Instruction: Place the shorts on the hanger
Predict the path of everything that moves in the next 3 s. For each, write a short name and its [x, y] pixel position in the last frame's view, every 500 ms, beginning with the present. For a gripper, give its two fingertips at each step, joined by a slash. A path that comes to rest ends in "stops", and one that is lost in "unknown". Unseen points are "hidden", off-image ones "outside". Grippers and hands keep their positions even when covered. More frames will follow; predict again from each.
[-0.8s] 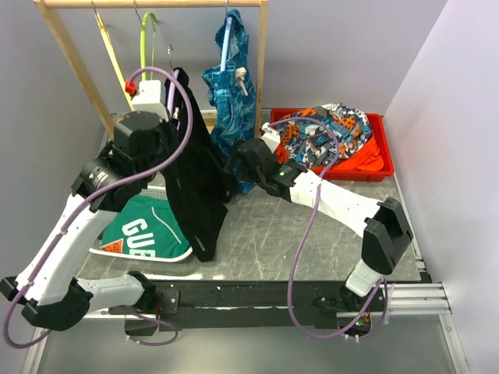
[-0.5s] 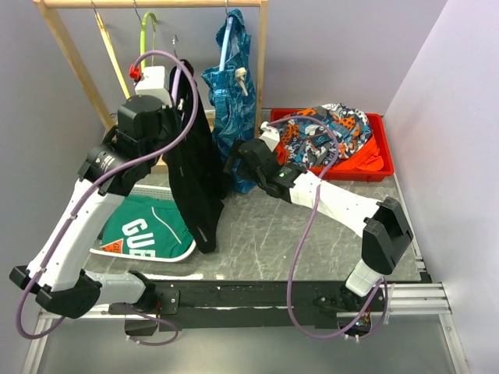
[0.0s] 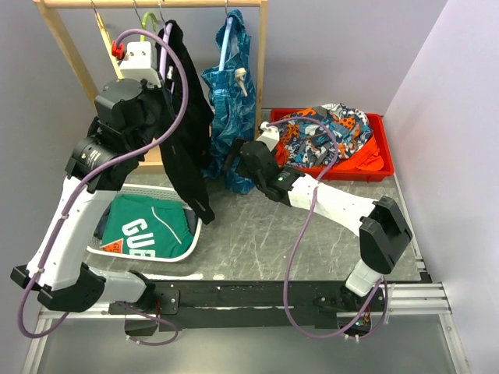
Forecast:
black shorts: [186, 122] [186, 118] [189, 111] [193, 111] [194, 109] stops
lavender hanger: [165, 49] [165, 48] [173, 41] [181, 44] [185, 44] stops
robot's left gripper: [165, 92]/[170, 92] [165, 86]/[169, 86] [171, 79]/[176, 79] [179, 78]/[183, 78] [161, 75]/[194, 75] [177, 124]/[209, 125] [228, 206]/[256, 214]
robot's right gripper: [227, 158]/[250, 164] [230, 165]/[253, 171] [230, 161]/[253, 167] [233, 164]/[256, 170] [236, 168]/[259, 173] [246, 167]/[268, 173] [269, 184]/[291, 191]

